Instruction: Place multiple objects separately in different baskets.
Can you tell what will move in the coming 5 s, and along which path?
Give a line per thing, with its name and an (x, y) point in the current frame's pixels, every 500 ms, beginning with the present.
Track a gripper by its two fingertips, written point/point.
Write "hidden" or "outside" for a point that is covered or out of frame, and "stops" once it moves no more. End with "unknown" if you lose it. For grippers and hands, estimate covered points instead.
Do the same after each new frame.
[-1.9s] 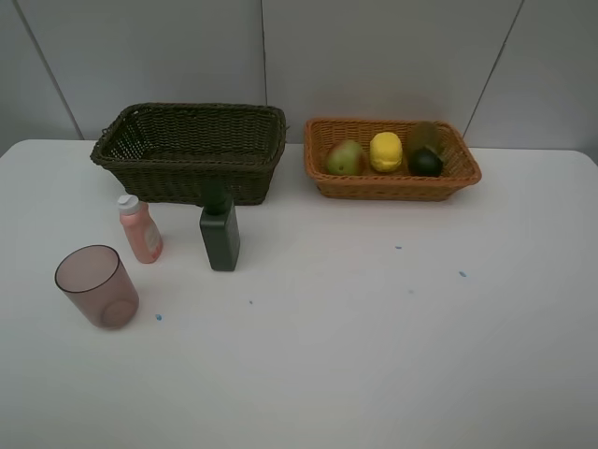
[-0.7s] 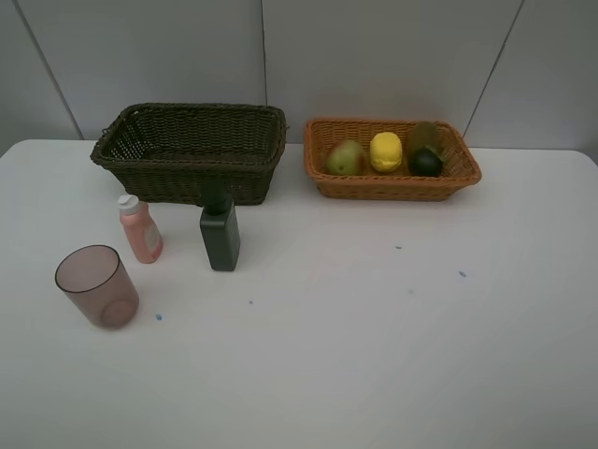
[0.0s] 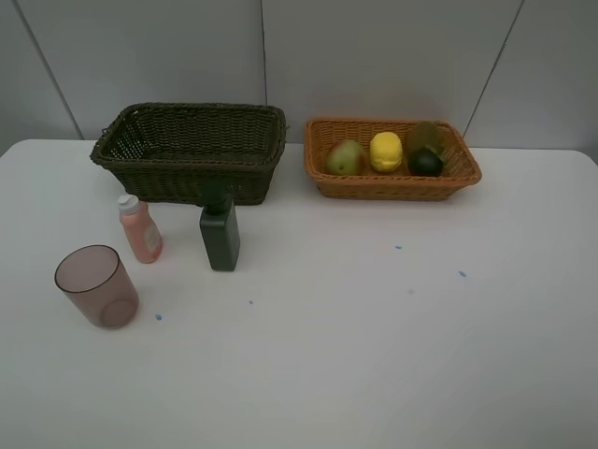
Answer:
translucent pink cup: (97, 286) (97, 286) (97, 286) (97, 286) (97, 286) (97, 286) (97, 286) (96, 286) (95, 285) (71, 195) (68, 117)
black robot gripper: outside (0, 192)/(35, 187) (0, 220)/(65, 217) (6, 245)/(77, 244) (13, 269)/(88, 268) (27, 284)/(98, 283) (42, 288)/(92, 286) (57, 291)/(87, 288) (72, 294)/(81, 290) (46, 208)/(56, 205) (42, 132)/(52, 129)

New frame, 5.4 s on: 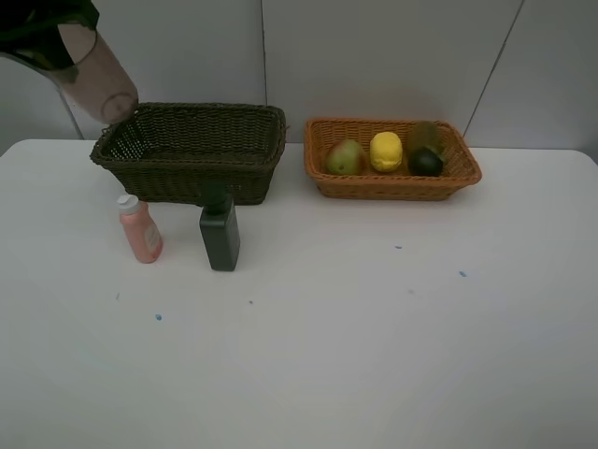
translucent pink cup: (91, 71) (115, 91) (134, 110) (144, 128) (150, 138) (154, 139) stops
black robot gripper: (66, 84)/(75, 80) (91, 101)/(102, 94) (110, 119)/(122, 110) (121, 137)/(133, 131) (128, 148)/(139, 143) (127, 150)/(151, 144) (120, 142)/(161, 136) (84, 103)/(138, 101) (37, 51)/(102, 57) (10, 32)/(82, 42) (37, 98)/(104, 104)

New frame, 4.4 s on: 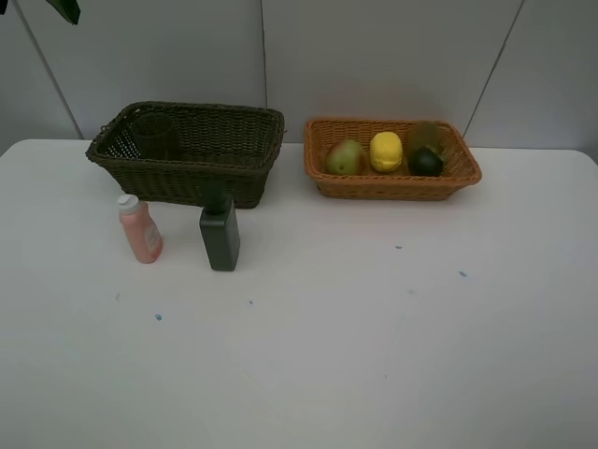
pink bottle with white cap: (140, 230) (140, 230) (140, 230) (140, 230) (140, 230) (140, 230) (139, 232) (135, 237) (125, 157) (132, 75) (175, 79)
black robot gripper: (3, 14)/(76, 24) (29, 79)/(98, 86) (56, 145)/(120, 149) (80, 201)/(141, 202) (100, 220)/(157, 221) (113, 231)/(167, 230) (124, 230)/(157, 232) (123, 232)/(151, 236) (107, 149)/(142, 157) (112, 68)/(151, 74) (159, 74)/(190, 77)

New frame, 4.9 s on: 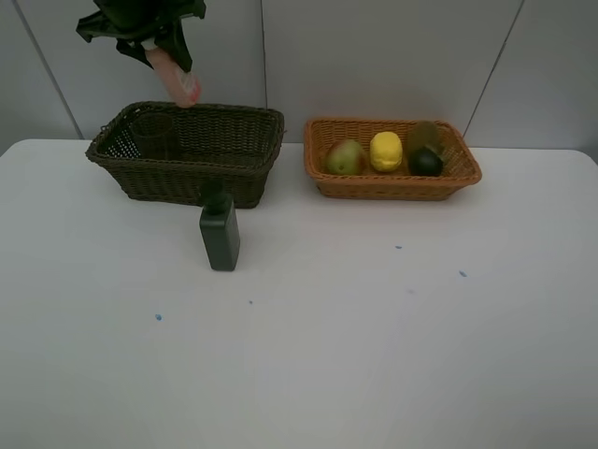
pink bottle with white cap: (173, 74) (189, 106) (204, 139) (205, 143) stops
black robot gripper: (156, 69)/(188, 72) (174, 101)/(202, 106) (190, 135)/(217, 140) (191, 138)/(218, 144) (191, 141)/(219, 147) (187, 144)/(222, 147) (186, 130)/(224, 133) (184, 100)/(221, 102) (178, 56)/(218, 55) (187, 55)/(232, 52) (188, 115)/(233, 115)

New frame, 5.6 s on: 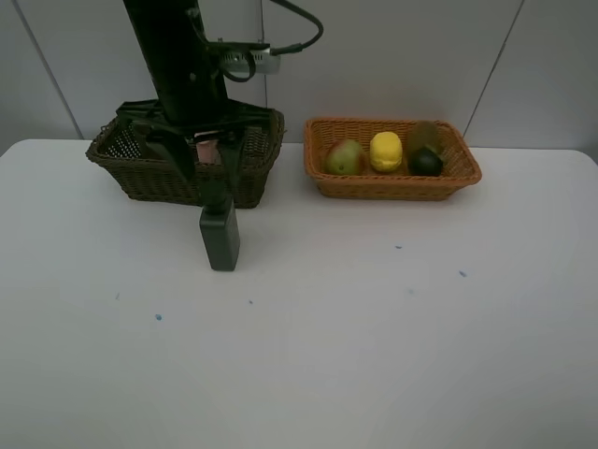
black robot gripper: (189, 181)/(234, 185) (190, 185)/(240, 189) (194, 186)/(246, 191) (192, 181)/(247, 187) (195, 179)/(253, 184) (202, 179)/(262, 184) (205, 180)/(268, 185) (191, 184)/(256, 189) (183, 192)/(248, 196) (185, 207)/(249, 211) (191, 226)/(249, 231)

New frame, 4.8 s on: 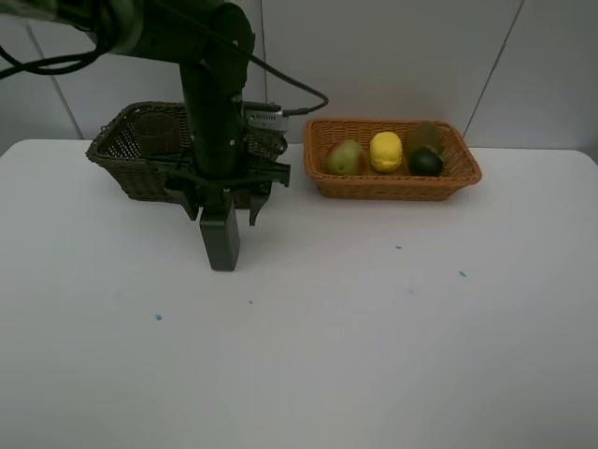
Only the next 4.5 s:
dark green rectangular bottle: (220, 228) (220, 228) (221, 224) (219, 219) (210, 164) (199, 84) (223, 81) (232, 109) (230, 133) (230, 142)
black robot gripper: (193, 221)/(252, 225) (186, 237)/(244, 243) (198, 234)/(239, 237) (202, 230)/(233, 232) (191, 177)/(224, 178) (179, 99)/(215, 99) (204, 90)/(237, 90) (215, 115)/(244, 116) (214, 138)/(241, 139) (215, 148)/(241, 150)

